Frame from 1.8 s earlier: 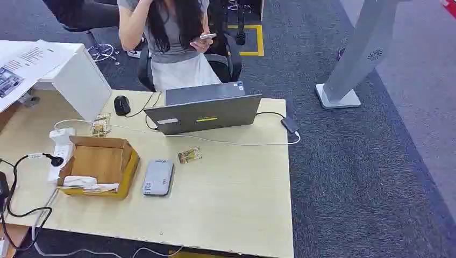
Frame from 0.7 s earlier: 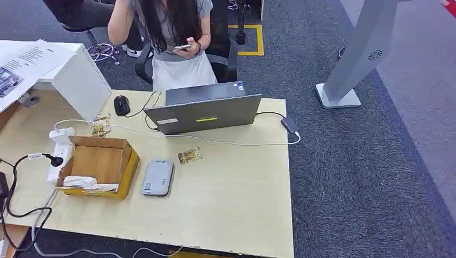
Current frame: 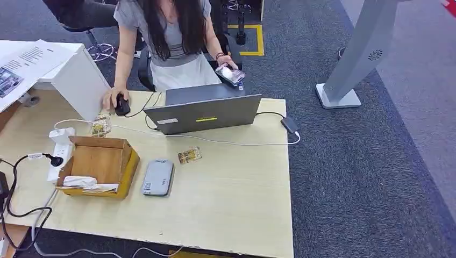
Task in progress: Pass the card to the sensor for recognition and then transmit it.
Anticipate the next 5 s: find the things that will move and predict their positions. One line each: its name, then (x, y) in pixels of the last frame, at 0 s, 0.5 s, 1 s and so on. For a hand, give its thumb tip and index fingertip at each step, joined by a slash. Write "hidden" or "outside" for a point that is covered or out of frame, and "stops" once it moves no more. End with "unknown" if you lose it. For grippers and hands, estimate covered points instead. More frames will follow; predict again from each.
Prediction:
yellow printed card: (102, 121) (102, 121) (102, 121) (102, 121) (102, 121) (97, 117) (80, 91) (74, 101) (67, 111) (88, 125) (123, 140)
smartphone: (229, 74) (232, 78) (235, 81) stops
robot hand: outside outside outside (66, 174)/(8, 145) (69, 146)/(34, 109) (64, 128)/(47, 90) (62, 124)/(48, 86) (61, 122)/(54, 97) (61, 119)/(59, 108) (85, 128)/(87, 123) (121, 142)/(124, 137)
human hand on the left: (128, 100)/(115, 106) (128, 101)/(117, 107) (128, 102)/(118, 107) (128, 103)/(119, 107) (124, 106)/(114, 110) (103, 112)/(91, 115) (74, 84)/(68, 86) (81, 90)/(74, 94) (88, 95)/(80, 102) (109, 99)/(98, 107) (125, 102)/(112, 108)
human hand on the right: (236, 68)/(221, 71) (223, 74)/(210, 77) (209, 80)/(200, 83) (199, 85)/(191, 88) (199, 85)/(191, 88) (199, 86)/(191, 89) (199, 87)/(192, 90) (204, 86)/(198, 90) (209, 85)/(204, 89) (225, 79)/(218, 84) (209, 80)/(209, 84)

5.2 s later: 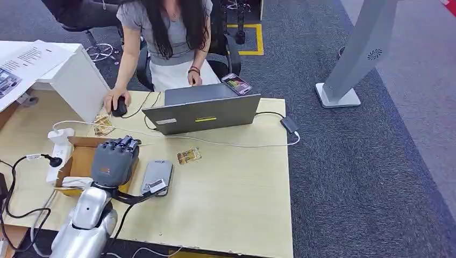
yellow printed card: (136, 145) (146, 155) (153, 161) (154, 161) (115, 100) (109, 80) (113, 71) (110, 75) (104, 88) (105, 90) (111, 93)
robot hand: (133, 148)/(138, 142) (143, 157)/(147, 150) (149, 163)/(152, 157) (150, 163)/(153, 157) (109, 103)/(111, 96) (105, 98)/(104, 80) (110, 108)/(105, 76) (121, 141)/(117, 106) (137, 190)/(135, 160) (116, 218)/(117, 177) (104, 214)/(102, 174)
human hand on the left: (128, 104)/(115, 109) (128, 104)/(115, 108) (128, 103)/(115, 108) (128, 103)/(115, 108) (116, 90)/(117, 98) (112, 80)/(118, 87) (109, 71)/(119, 76) (105, 74)/(112, 78) (102, 85)/(100, 91) (105, 86)/(102, 91) (111, 89)/(107, 92)
human hand on the right: (192, 83)/(198, 86) (192, 83)/(197, 87) (193, 84)/(199, 88) (194, 84)/(199, 88) (193, 85)/(198, 88) (207, 80)/(213, 83) (225, 75)/(232, 77) (230, 74)/(243, 78) (227, 76)/(247, 82) (225, 76)/(248, 83) (219, 76)/(241, 83)

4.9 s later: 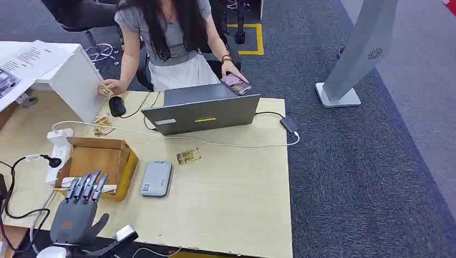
yellow printed card: (105, 90) (132, 103) (138, 107) stops
yellow printed card: (97, 190) (97, 190) (97, 190) (97, 190) (97, 190) (97, 190) (97, 189) (100, 187) (98, 182) (95, 170) (81, 110)
robot hand: (106, 215)/(105, 175) (93, 209)/(88, 170) (91, 206)/(85, 168) (92, 206)/(86, 167) (94, 206)/(88, 167) (95, 202)/(90, 169) (94, 195)/(92, 173) (91, 190)/(93, 181) (89, 184)/(90, 178) (85, 173)/(87, 167) (73, 113)/(74, 107)
human hand on the left: (105, 86)/(101, 91) (135, 98)/(129, 99) (130, 103)/(118, 106) (126, 103)/(114, 108) (126, 103)/(114, 108) (126, 103)/(114, 108) (126, 103)/(113, 108) (126, 103)/(113, 108) (125, 103)/(113, 108) (125, 103)/(113, 108) (118, 96)/(104, 103)
human hand on the right: (224, 76)/(248, 83) (198, 76)/(211, 84) (189, 78)/(200, 85) stops

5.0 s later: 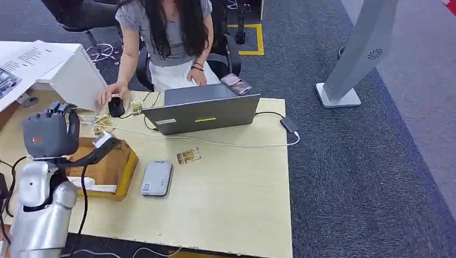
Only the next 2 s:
yellow printed card: (81, 110) (61, 61) (61, 58) (115, 99) (137, 115)
robot hand: (73, 113)/(74, 107) (46, 62)/(47, 55) (52, 62)/(51, 50) (67, 92)/(50, 59) (80, 162)/(49, 135)
human hand on the left: (118, 96)/(104, 103) (68, 58)/(68, 73) (72, 58)/(63, 66) (111, 82)/(101, 92) (124, 99)/(116, 106)

